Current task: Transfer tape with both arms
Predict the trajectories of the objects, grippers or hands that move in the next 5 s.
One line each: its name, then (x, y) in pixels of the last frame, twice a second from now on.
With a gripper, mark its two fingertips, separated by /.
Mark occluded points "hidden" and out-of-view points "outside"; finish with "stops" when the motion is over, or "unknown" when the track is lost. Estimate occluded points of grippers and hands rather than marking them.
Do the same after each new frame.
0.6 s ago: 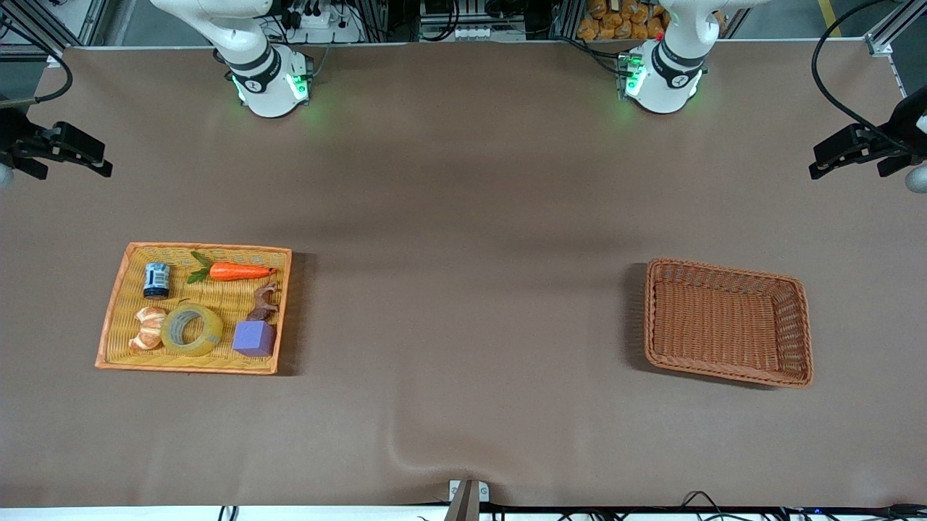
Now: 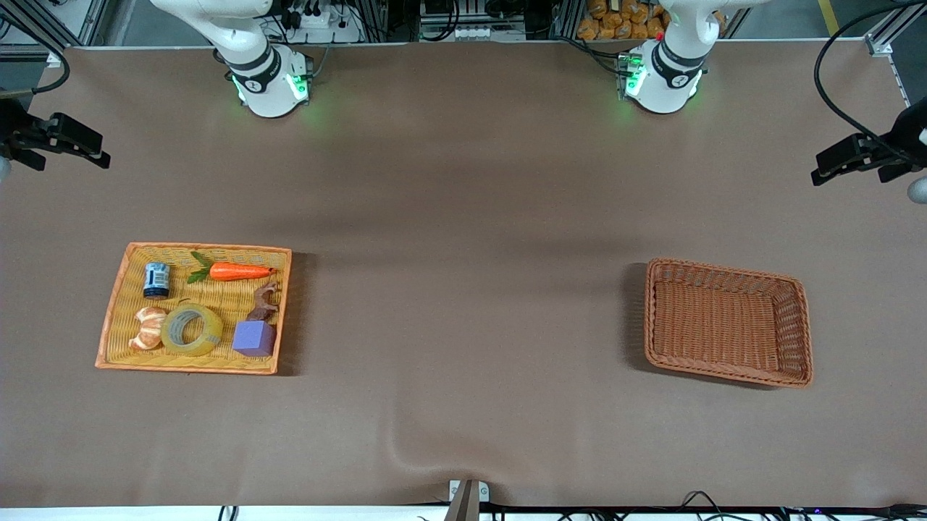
yellow tape roll: (191, 330) (191, 330) (191, 330) (193, 331) (197, 331) (201, 329) (205, 328) (308, 314) (422, 306) (459, 298) (458, 297)
robot's left gripper: (816, 181)/(878, 177) (812, 193)/(872, 188) (811, 192)/(872, 188) (811, 192)/(872, 188) (811, 192)/(872, 188) (812, 192)/(872, 189) (803, 203)/(862, 199) (799, 231)/(853, 226) (795, 246)/(847, 241) (787, 259)/(838, 253) (786, 260)/(837, 255)
robot's right gripper: (46, 165)/(106, 163) (86, 238)/(139, 236) (175, 308)/(217, 305) (194, 324)/(232, 319) (204, 320)/(228, 317) (211, 326)/(220, 326) (192, 314)/(202, 313) (322, 300)/(332, 296) (447, 289)/(456, 287) (446, 299)/(476, 296) (323, 334)/(367, 332)

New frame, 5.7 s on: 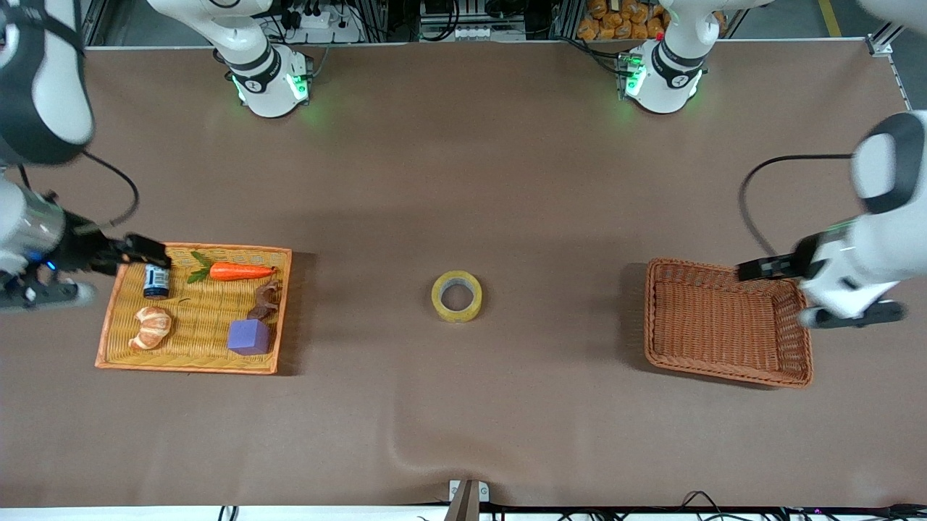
yellow tape roll: (458, 297) (458, 297) (458, 297) (458, 297) (467, 305) (564, 323) (656, 324) (707, 316) (701, 305) stops
robot's left gripper: (734, 279)/(783, 273) (545, 312)/(587, 300) (469, 307)/(506, 296) (454, 294)/(491, 286) (472, 298)/(485, 296) (575, 323)/(584, 319) (704, 318)/(715, 315) (724, 313)/(734, 310) (784, 302)/(830, 295) (826, 233)/(884, 224) (815, 215)/(872, 209)
robot's right gripper: (115, 268)/(166, 262) (58, 192)/(115, 193) (55, 182)/(114, 179) (47, 182)/(105, 181) stops

